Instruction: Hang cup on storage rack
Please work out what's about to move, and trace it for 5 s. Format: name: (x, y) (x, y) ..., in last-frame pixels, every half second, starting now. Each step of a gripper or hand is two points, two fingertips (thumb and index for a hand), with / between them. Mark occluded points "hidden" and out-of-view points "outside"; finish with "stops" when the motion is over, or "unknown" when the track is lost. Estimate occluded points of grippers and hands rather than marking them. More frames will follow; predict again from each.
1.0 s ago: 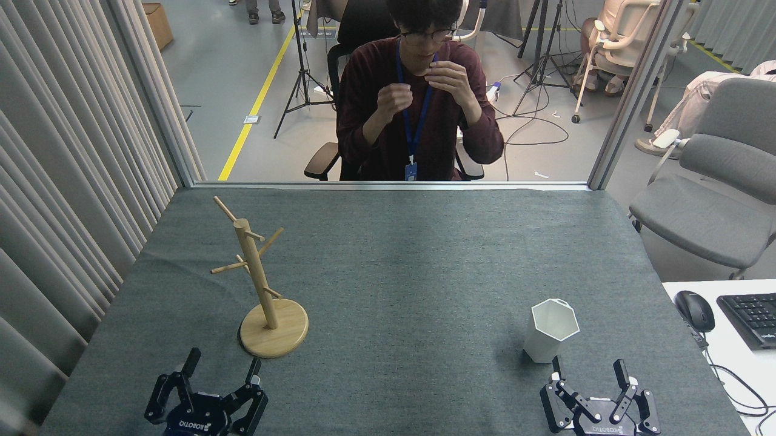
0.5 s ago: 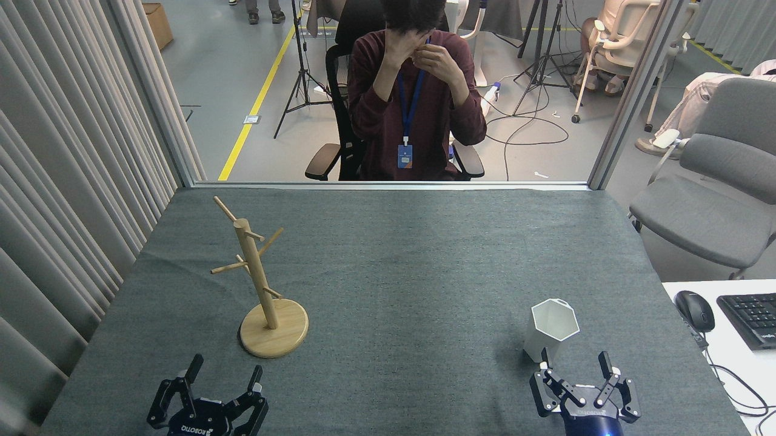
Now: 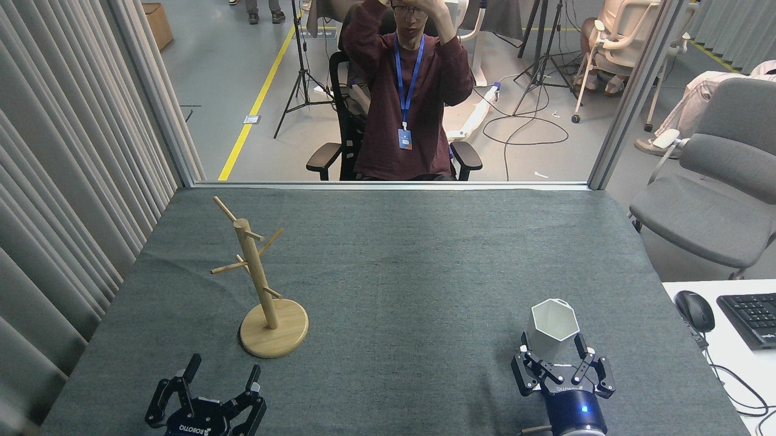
white hexagonal cup: (550, 331) (550, 331) (550, 331) (553, 320) (485, 277) (409, 299) (404, 313) (398, 329) (393, 331) (387, 318) (338, 310)
hand on the left: (387, 5)/(393, 0) (310, 91)/(301, 107) (315, 128)/(310, 142) outside outside (280, 127)/(273, 132) (405, 14)/(406, 6) outside outside outside outside
hand on the right: (420, 7)/(404, 0) (463, 77)/(475, 88) (424, 61)/(417, 54) (461, 77)/(456, 70) (454, 106)/(448, 100) (425, 60)/(416, 54) (430, 28)/(424, 20) (439, 6)/(429, 0) outside outside outside
robot's left gripper: (203, 353)/(257, 363) (202, 352)/(257, 362) (195, 351)/(250, 361) (202, 338)/(256, 349) (344, 334)/(386, 370) (378, 328)/(421, 363) (380, 322)/(422, 356) (377, 318)/(420, 351) (386, 314)/(413, 334) (384, 314)/(409, 332) (335, 291)/(361, 303)
robot's right gripper: (574, 334)/(525, 334) (579, 334)/(531, 334) (575, 323)/(529, 323) (565, 311)/(537, 311) (493, 268)/(462, 276) (418, 293)/(385, 305) (416, 308)/(382, 320) (411, 325)/(376, 338) (407, 328)/(369, 342) (441, 301)/(379, 319) (605, 324)/(552, 314)

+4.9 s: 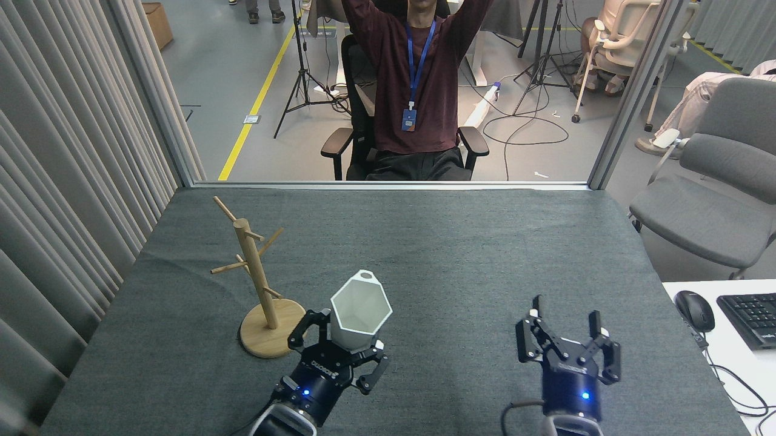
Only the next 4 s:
white hexagonal cup: (360, 311) (219, 303) (208, 292) (215, 291) (222, 293) (224, 296) (206, 286) (200, 280) (197, 288)
wooden peg rack: (263, 291) (263, 291) (263, 291) (262, 291) (262, 291) (262, 291) (250, 291) (237, 293) (235, 293)
hand on the left: outside outside outside outside (352, 118)/(340, 123) (347, 147)/(337, 156) (344, 163)/(336, 175) (345, 163)/(338, 176) (334, 174)/(327, 183)
hand on the right: outside outside outside outside (467, 124)/(458, 138) (470, 148)/(471, 161) (468, 166)/(474, 177) (470, 164)/(476, 176) (468, 175)/(475, 182)
robot's left gripper: (352, 298)/(379, 313) (211, 291)/(244, 300) (184, 274)/(212, 282) (190, 278)/(220, 287) (193, 280)/(231, 292) (205, 281)/(254, 298) (175, 288)/(227, 304) (115, 297)/(174, 305) (226, 335)/(276, 345)
robot's right gripper: (592, 311)/(541, 299) (613, 341)/(560, 332) (609, 333)/(556, 325) (609, 335)/(556, 327) (609, 335)/(556, 327) (608, 335)/(556, 327) (608, 335)/(556, 326) (610, 334)/(557, 327) (604, 345)/(550, 342)

